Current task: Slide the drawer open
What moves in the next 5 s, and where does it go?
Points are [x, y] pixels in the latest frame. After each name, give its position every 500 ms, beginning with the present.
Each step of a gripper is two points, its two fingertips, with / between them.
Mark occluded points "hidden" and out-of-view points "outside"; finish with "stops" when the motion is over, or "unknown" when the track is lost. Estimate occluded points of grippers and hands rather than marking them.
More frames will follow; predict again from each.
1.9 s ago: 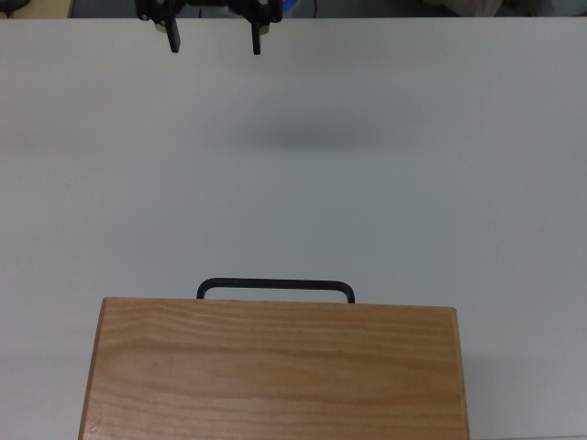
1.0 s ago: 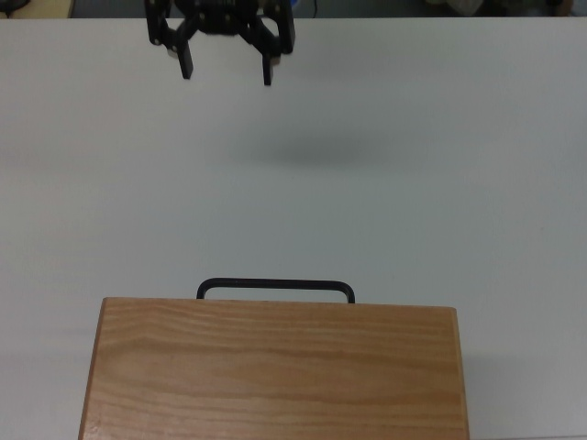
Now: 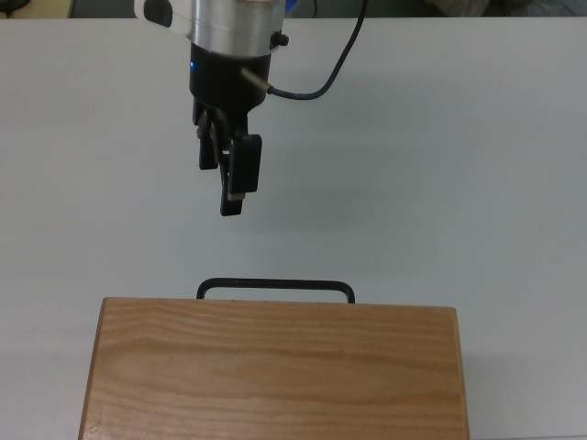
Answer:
wooden drawer with black handle: [276, 407] [276, 407] [276, 407] [276, 407] [277, 404] [277, 397] [278, 369] [278, 332] [279, 289] [278, 253] [277, 229]
gripper: [209, 171]/[229, 213] [245, 204]/[258, 242] [258, 236]/[272, 273] [257, 270]/[268, 299] [271, 290]/[275, 299] [270, 289]/[275, 298] [271, 264]/[276, 272] [272, 225]/[277, 233] [272, 186]/[277, 194] [270, 152]/[275, 159] [269, 131]/[273, 137]

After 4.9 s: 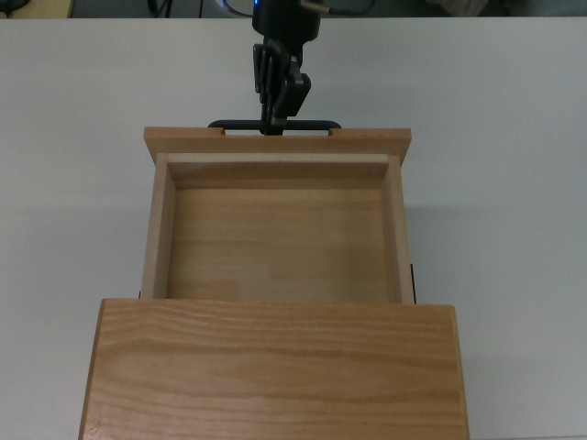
wooden drawer with black handle: [277, 234] [277, 213] [276, 204] stops
gripper: [269, 134]/[274, 141] [268, 115]/[273, 121] [267, 106]/[272, 112] [263, 98]/[272, 110] [257, 78]/[281, 103] [259, 70]/[292, 95] [265, 29]/[323, 47] outside [222, 16]/[289, 15] [212, 27]/[280, 26] [208, 29]/[276, 29]

